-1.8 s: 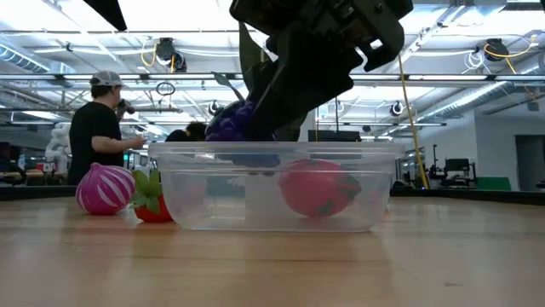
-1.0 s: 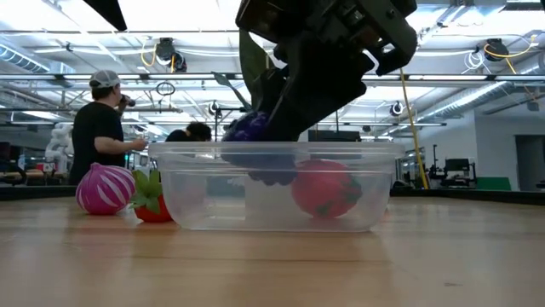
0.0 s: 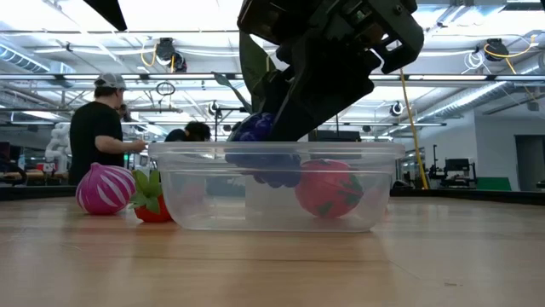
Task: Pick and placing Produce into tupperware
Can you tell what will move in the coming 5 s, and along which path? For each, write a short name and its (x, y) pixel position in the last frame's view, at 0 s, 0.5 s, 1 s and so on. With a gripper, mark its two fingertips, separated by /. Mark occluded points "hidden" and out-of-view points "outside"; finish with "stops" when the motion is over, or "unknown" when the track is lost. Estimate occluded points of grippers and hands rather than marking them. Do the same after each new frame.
purple toy grapes: (263, 151) (263, 151) (262, 150) (246, 175) (238, 187) stops
robot's left gripper: (121, 30)/(124, 30) (121, 30)/(124, 30) (121, 30)/(124, 30) (121, 30)/(124, 30) (121, 30)/(124, 30) (119, 33)/(121, 32) (130, 43)/(130, 44) (139, 60)/(143, 61) (130, 120)/(139, 120) (129, 152)/(137, 152) (130, 150)/(134, 151)
robot's right gripper: (269, 147)/(251, 156) (270, 148)/(251, 155) (269, 147)/(250, 155) (264, 145)/(246, 155) (225, 98)/(211, 107) (233, 9)/outside outside outside outside outside outside

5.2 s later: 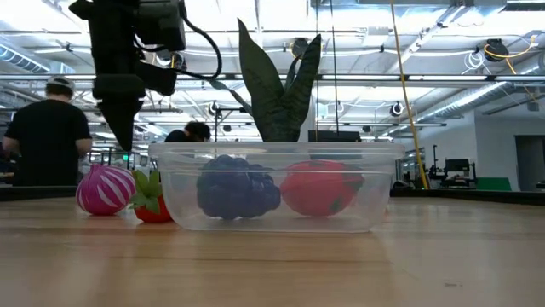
robot's left gripper: (128, 149)/(127, 150) (127, 147)/(122, 149) (124, 143)/(115, 145) (129, 154)/(117, 158) (137, 158)/(123, 162) (139, 158)/(126, 162) (148, 155)/(127, 163) (148, 168)/(128, 179) (156, 173)/(138, 183) (160, 174)/(143, 183) (157, 183)/(140, 193)

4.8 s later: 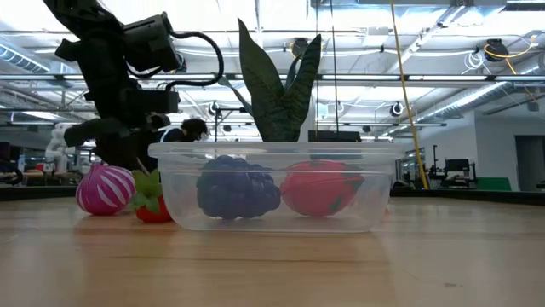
small pink toy fruit: hidden hidden hidden hidden hidden hidden hidden (138, 117) (158, 81) (179, 45) (196, 65)
robot's left gripper: (159, 177)/(142, 186) (161, 182)/(145, 192) (162, 182)/(147, 191) (163, 188)/(148, 197) (162, 189)/(151, 196) (157, 189)/(149, 194) (145, 156)/(137, 159) (142, 110)/(131, 105) (145, 28)/(124, 7) (183, 40)/(167, 26) (210, 65)/(201, 53)

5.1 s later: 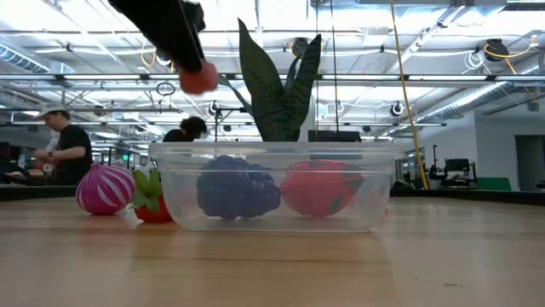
small pink toy fruit: (198, 77) (201, 94) (215, 129) (216, 135) hidden hidden hidden hidden hidden hidden hidden
robot's left gripper: (207, 84)/(199, 74) (208, 101)/(201, 91) (220, 129)/(215, 123) (218, 135)/(214, 130) (221, 137)/(217, 130) (207, 99)/(201, 87) (139, 76)/(131, 76) (138, 119)/(135, 122) (155, 135)/(156, 135) (157, 159)/(159, 158) (160, 158)/(166, 153)

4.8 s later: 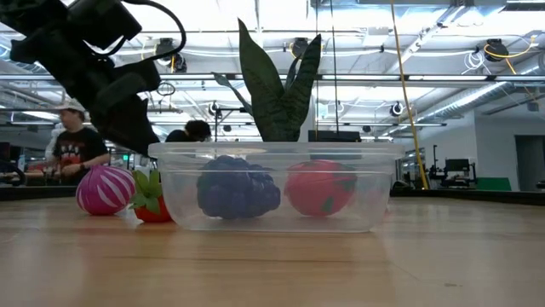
robot's left gripper: (160, 157)/(165, 153) (166, 156)/(172, 150) (172, 171)/(179, 167) (172, 173)/(180, 169) (172, 173)/(178, 170) (178, 184)/(186, 182) (182, 183)/(191, 181) (183, 182)/(193, 180) (185, 183)/(194, 182) (187, 194)/(196, 194) (188, 194)/(197, 194)

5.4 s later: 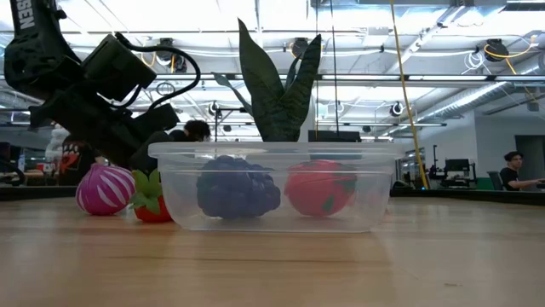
purple toy grapes: (238, 187) (238, 187) (238, 187) (238, 187) (238, 187) (238, 187) (238, 187) (238, 187) (240, 187) (245, 188) (251, 189)
red toy tomato: (320, 188) (320, 188) (320, 188) (320, 188) (320, 188) (320, 188) (320, 188) (320, 188) (318, 188) (308, 188) (297, 188)
red toy strawberry: (191, 188) (191, 188) (192, 185) (176, 169) (182, 122) (194, 66) (207, 34) (227, 97) (226, 148) (224, 165) (222, 182)
red toy strawberry: (154, 199) (154, 199) (154, 199) (154, 199) (154, 199) (154, 199) (154, 199) (154, 199) (151, 199) (134, 198) (118, 197)
clear plastic container: (276, 186) (276, 186) (276, 186) (276, 186) (276, 186) (276, 186) (276, 186) (276, 186) (273, 186) (257, 186) (242, 186)
robot's left gripper: (190, 195)/(195, 195) (191, 195)/(195, 195) (195, 190)/(199, 189) (174, 173)/(176, 171) (145, 136)/(142, 126) (159, 42)/(148, 20) (216, 48)/(213, 27) (223, 110)/(225, 97) (223, 164)/(226, 161) (219, 185)/(222, 185) (220, 184)/(224, 185)

